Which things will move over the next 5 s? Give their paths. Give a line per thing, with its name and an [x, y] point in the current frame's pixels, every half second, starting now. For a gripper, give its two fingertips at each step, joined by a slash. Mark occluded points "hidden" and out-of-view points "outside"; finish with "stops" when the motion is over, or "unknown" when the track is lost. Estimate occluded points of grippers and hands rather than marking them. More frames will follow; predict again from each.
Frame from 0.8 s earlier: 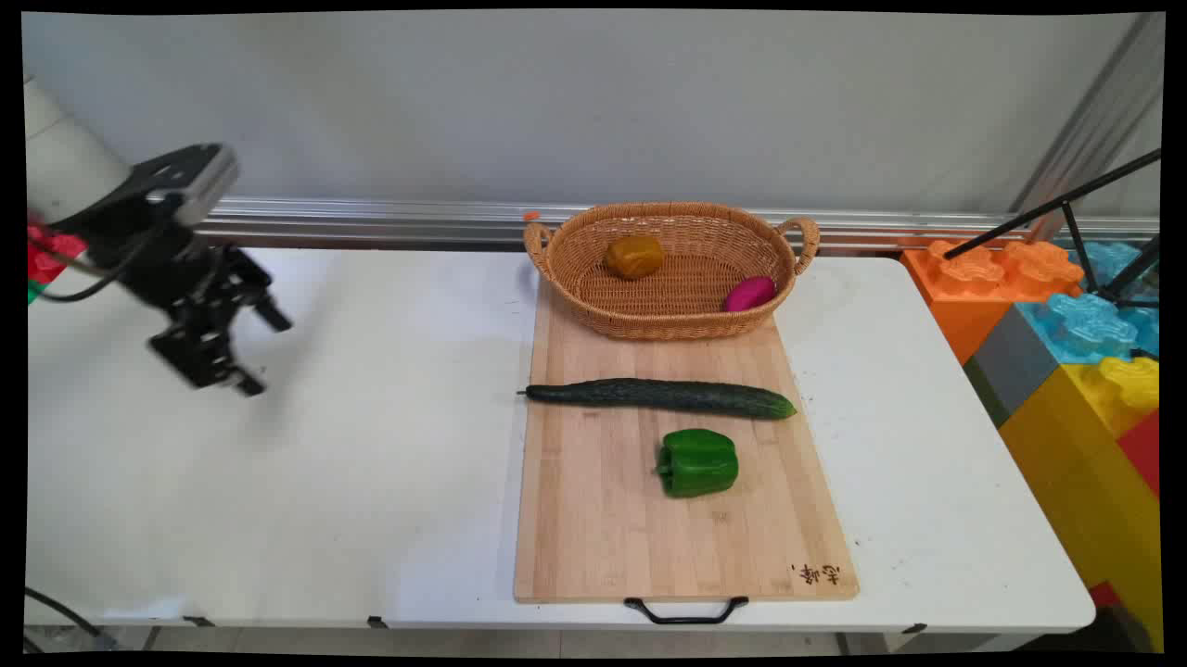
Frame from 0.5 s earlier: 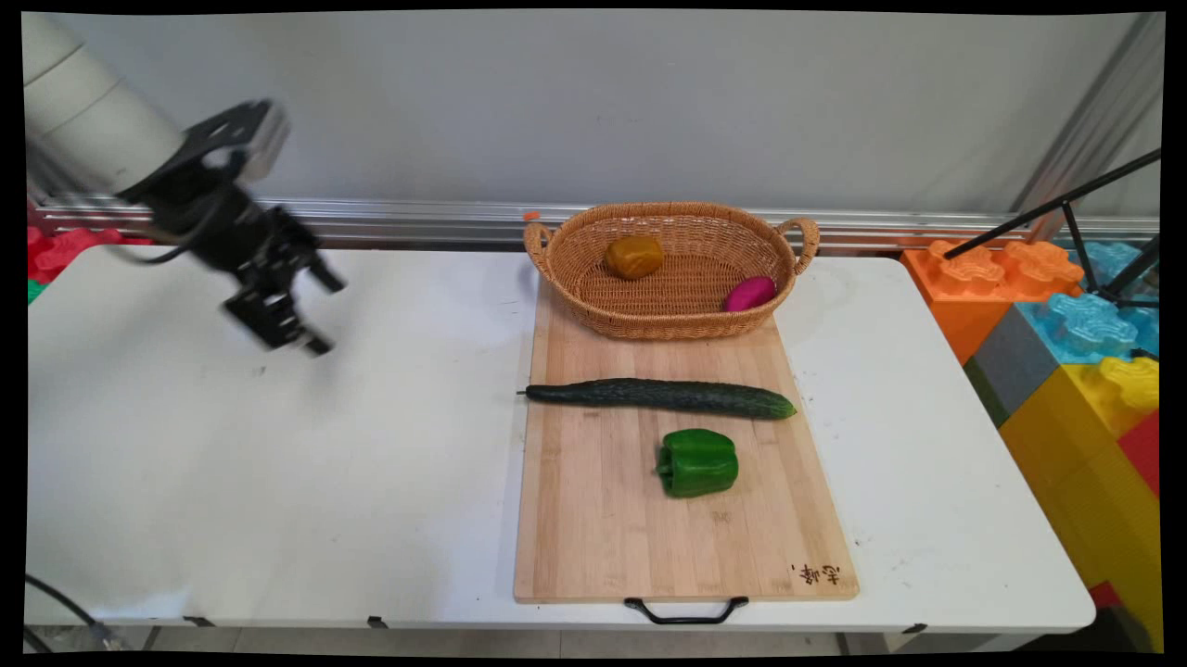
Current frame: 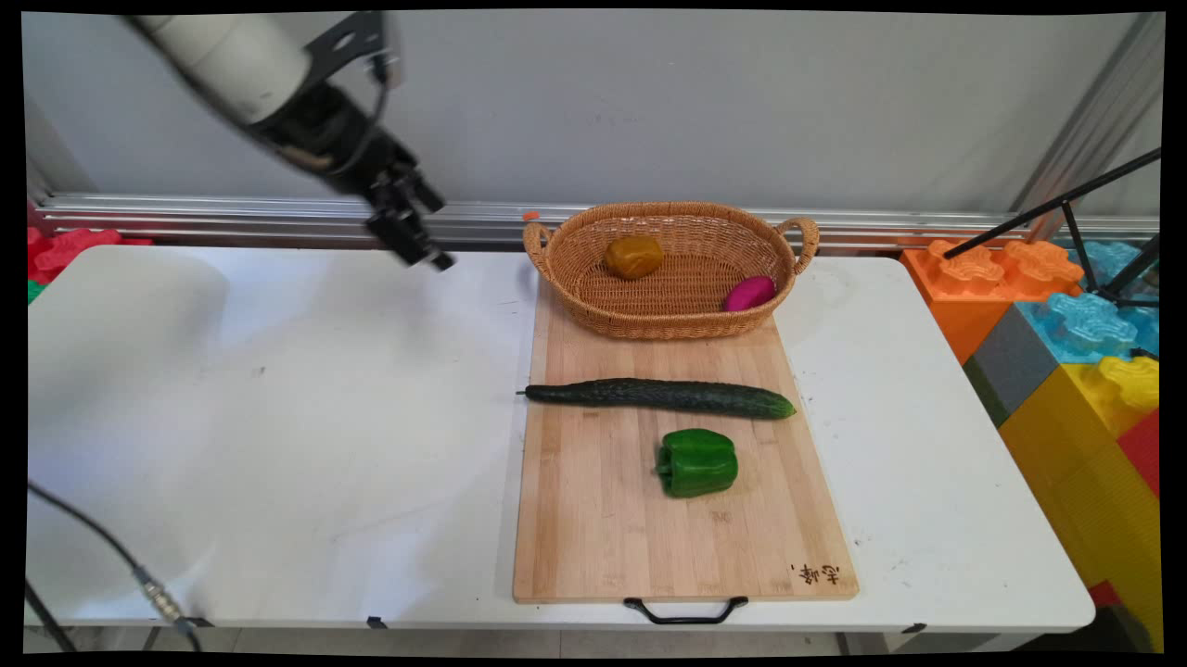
brown potato: [634, 256] [634, 256] [634, 256] [634, 256] [633, 256] [636, 247] [632, 243] [606, 264] [581, 284] [552, 333] [543, 402]
robot gripper: [447, 265]/[440, 208] [544, 225]/[532, 186] [607, 226]/[594, 194] [632, 252]/[621, 220] [644, 262]/[633, 233] [654, 256]/[642, 229] [650, 253]/[638, 226] [626, 275]/[614, 244] [601, 296]/[590, 263] [570, 348]/[563, 310] [558, 416]/[557, 376]

